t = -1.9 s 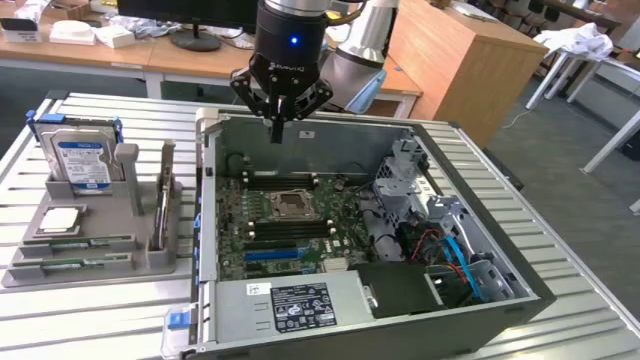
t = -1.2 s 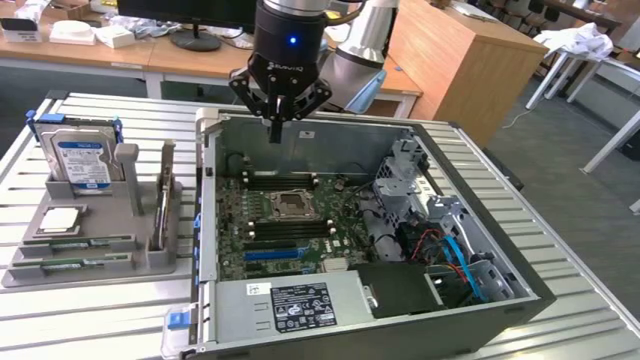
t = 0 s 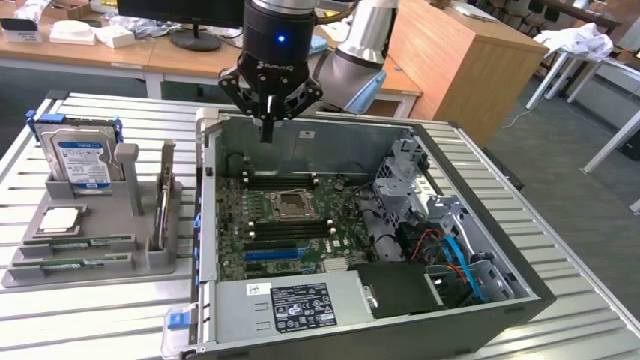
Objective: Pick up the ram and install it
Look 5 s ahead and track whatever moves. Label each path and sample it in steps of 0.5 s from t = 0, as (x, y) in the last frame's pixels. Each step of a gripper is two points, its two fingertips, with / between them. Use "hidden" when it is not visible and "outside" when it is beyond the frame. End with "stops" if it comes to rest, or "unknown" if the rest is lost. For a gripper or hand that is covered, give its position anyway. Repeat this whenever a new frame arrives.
black Robotiq gripper: (263, 142)/(269, 142) (255, 141)/(261, 141) (246, 141)/(252, 141) (236, 141)/(242, 141) (226, 141)/(232, 141) (215, 141)/(221, 141) (205, 140)/(211, 140) (194, 140)/(200, 140) (182, 140)/(189, 140) (170, 139)/(177, 139) (159, 139)/(166, 139)

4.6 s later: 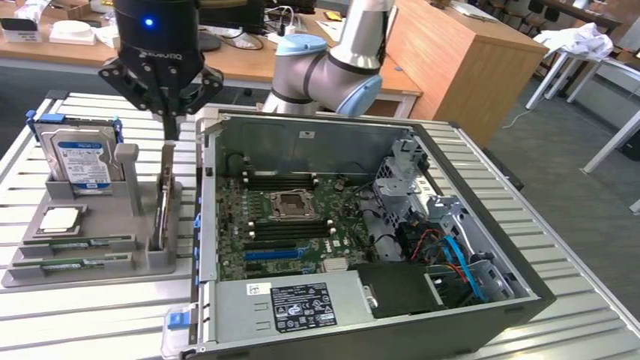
black Robotiq gripper: (168, 139)/(175, 139) (157, 139)/(164, 139) (147, 139)/(154, 139) (136, 138)/(143, 138) (122, 138)/(130, 138) (109, 138)/(117, 138) (95, 138)/(103, 138) (80, 138)/(88, 138) (63, 138)/(73, 138) (51, 138)/(60, 138) (45, 138)/(54, 138)

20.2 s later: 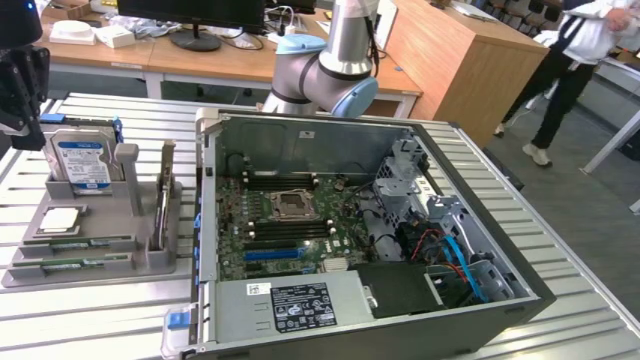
black Robotiq gripper: (28, 149)/(32, 145) (27, 150)/(33, 144) (26, 152)/(33, 143) (25, 153)/(34, 142) (24, 154)/(35, 141) (24, 156)/(36, 141) (25, 158)/(37, 142) (27, 163)/(39, 147) (29, 166)/(40, 150) stops

